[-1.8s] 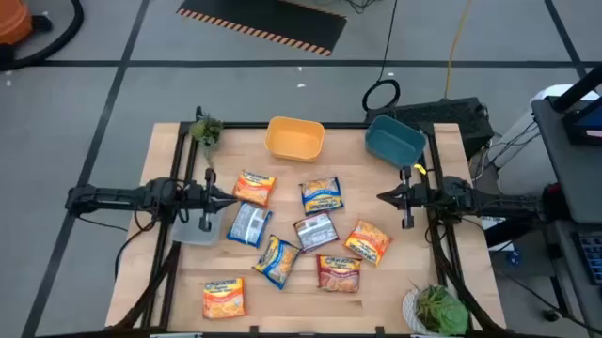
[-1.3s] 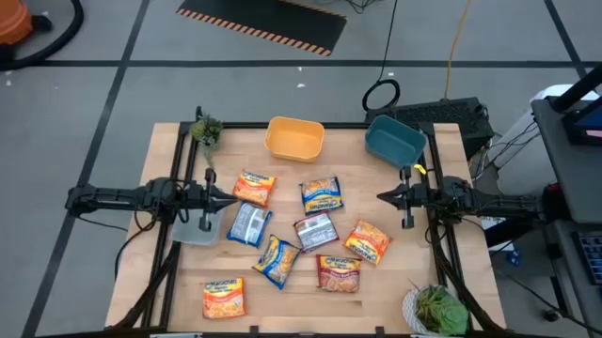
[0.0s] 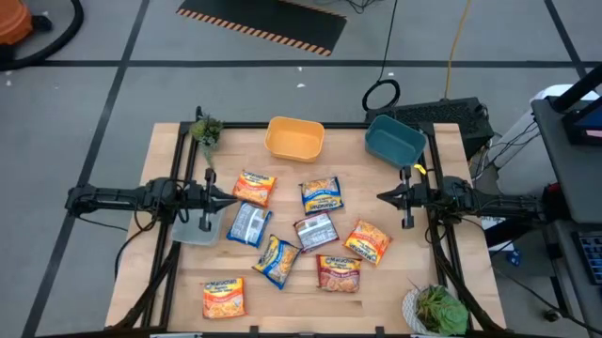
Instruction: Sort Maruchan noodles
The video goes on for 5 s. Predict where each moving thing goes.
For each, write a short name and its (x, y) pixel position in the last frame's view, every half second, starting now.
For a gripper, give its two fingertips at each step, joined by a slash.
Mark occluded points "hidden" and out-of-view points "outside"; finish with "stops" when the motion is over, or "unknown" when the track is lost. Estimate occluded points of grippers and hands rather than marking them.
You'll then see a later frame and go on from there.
robot's left gripper: (237, 199)/(237, 202) (237, 199)/(237, 202) (237, 199)/(237, 202) (231, 197)/(231, 200) (226, 190)/(225, 193) (228, 193)/(228, 197) (245, 180)/(245, 183) (246, 170)/(247, 173) (241, 162)/(244, 166) (240, 166)/(244, 169) (237, 163)/(249, 170)
robot's right gripper: (377, 198)/(377, 198) (377, 198)/(377, 198) (377, 198)/(377, 198) (377, 198)/(377, 198) (377, 198)/(377, 198) (377, 198)/(377, 198) (381, 181)/(381, 181) (343, 175)/(343, 175) (332, 183)/(332, 183) (339, 174)/(339, 174) (338, 174)/(338, 174)

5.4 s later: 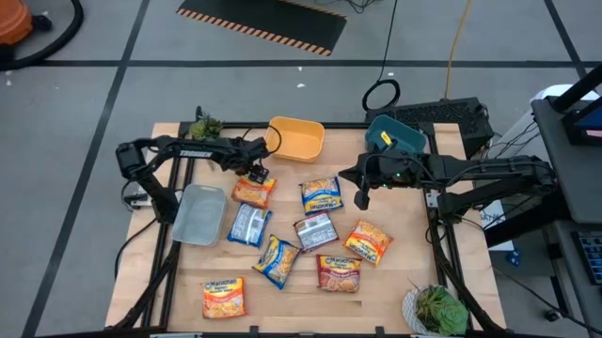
orange Maruchan noodle packet: (253, 191) (250, 194) (248, 195) (248, 196) (246, 197) (244, 199) (253, 193) (262, 177) (265, 168) (269, 166) (273, 166)
robot's left gripper: (241, 168)/(253, 174) (243, 177)/(244, 178) (261, 176)/(261, 176) (268, 174)/(275, 188) (267, 177)/(273, 193) (266, 184)/(269, 193) (267, 182)/(267, 183) (275, 154)/(275, 154) (277, 152)/(277, 152) (277, 152)/(277, 152) (282, 158)/(282, 158)
robot's right gripper: (338, 174)/(338, 174) (338, 174)/(338, 174) (338, 174)/(338, 174) (338, 174)/(338, 174) (338, 174)/(338, 174) (338, 174)/(338, 174) (333, 172)/(333, 172) (331, 166)/(332, 164) (292, 179)/(300, 162) (275, 185)/(287, 167) (274, 181)/(284, 166)

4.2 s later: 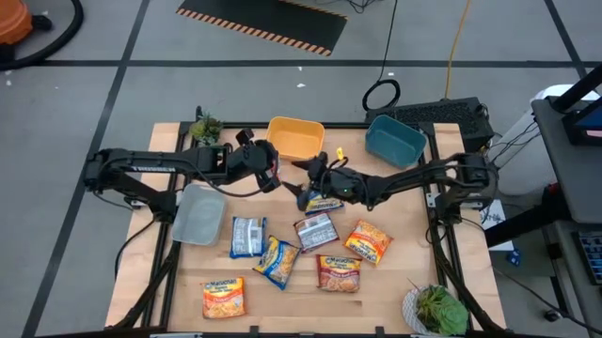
orange Maruchan noodle packet: (266, 166) (271, 166) (275, 166) (277, 165) (276, 155) (277, 138) (286, 122) (298, 119) (306, 130) (309, 140) (309, 142)
robot's left gripper: (277, 152)/(277, 152) (278, 153)/(278, 153) (282, 161)/(282, 161) (277, 164)/(278, 164) (275, 169)/(279, 182) (247, 168)/(257, 184) (236, 175)/(247, 190) (234, 180)/(244, 195) (234, 177)/(245, 192) (234, 175)/(245, 190) (235, 192)/(243, 208)
robot's right gripper: (281, 183)/(290, 165) (275, 183)/(287, 166) (277, 176)/(285, 164) (280, 168)/(285, 162) (280, 161)/(284, 155) (282, 141)/(285, 136) (286, 122)/(290, 118) (297, 120)/(302, 117) (305, 127)/(312, 125) (307, 130)/(315, 127) (296, 150)/(302, 144)

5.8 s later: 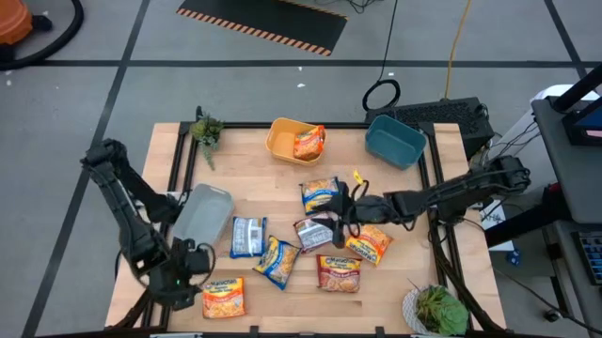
orange Maruchan noodle packet: (224, 298) (224, 298) (225, 298) (228, 291) (234, 279) (240, 266) (257, 232) (273, 210) (278, 207) (278, 207) (280, 201)
robot's left gripper: (201, 273)/(200, 293) (200, 278)/(196, 297) (207, 283)/(203, 302) (209, 288)/(209, 293) (213, 272)/(213, 272) (229, 248)/(229, 248) (247, 209)/(247, 209) (260, 188)/(260, 188) (264, 189)/(264, 190) stops
robot's right gripper: (311, 218)/(312, 209) (312, 231)/(312, 221) (312, 231)/(312, 221) (310, 228)/(310, 218) (308, 219)/(309, 210) (304, 218)/(307, 202) (297, 218)/(300, 202) (294, 221)/(298, 203) (290, 221)/(294, 204) (276, 223)/(279, 208) (277, 216)/(279, 207)

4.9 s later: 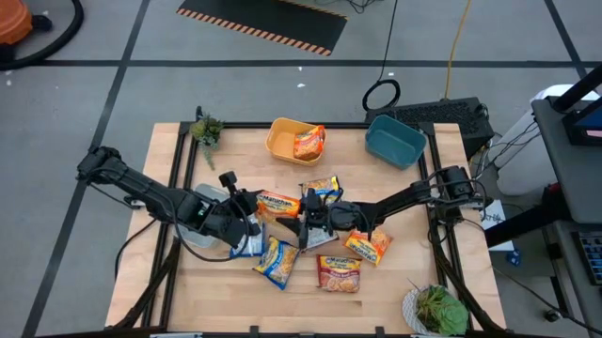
orange Maruchan noodle packet: (278, 207) (284, 180) (292, 151) (300, 125) (302, 118) (301, 123) (299, 134) (296, 141) (291, 142) stops
robot's left gripper: (263, 191)/(263, 191) (256, 186)/(262, 197) (230, 170)/(237, 183) (224, 158)/(232, 169) (223, 154)/(232, 166) (237, 155)/(244, 167) (242, 157)/(248, 171) (241, 158)/(248, 171) (238, 171)/(244, 184) (242, 187)/(247, 201) (248, 194)/(252, 207)
robot's right gripper: (277, 217)/(279, 207) (278, 206)/(280, 201) (290, 155)/(294, 151) (300, 132)/(305, 129) (301, 119)/(306, 116) (302, 129)/(308, 127) (304, 139)/(310, 138) (301, 132)/(312, 128) (307, 175)/(315, 161) (315, 224)/(320, 208) (331, 241)/(336, 225)

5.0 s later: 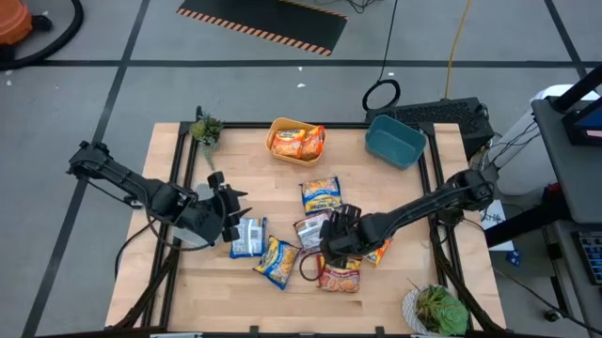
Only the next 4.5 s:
dark red noodle packet with white label: (316, 231) (316, 231) (316, 231) (316, 231) (315, 218) (314, 205) (313, 196) (311, 197) (309, 198) (307, 203)
robot's left gripper: (248, 194)/(252, 207) (248, 191)/(252, 204) (249, 191)/(252, 205) (250, 191)/(254, 204) (252, 191)/(256, 204) (258, 192)/(263, 206) (270, 192)/(275, 205) (281, 193)/(288, 212) (291, 191)/(301, 214) (300, 194)/(307, 213)
robot's right gripper: (331, 241)/(336, 225) (341, 245)/(346, 229) (337, 246)/(342, 231) (334, 240)/(338, 229) (332, 226)/(333, 225) (322, 201)/(322, 201) (320, 182)/(320, 182) (319, 181)/(319, 181) (318, 183)/(318, 183) (313, 190)/(313, 190)

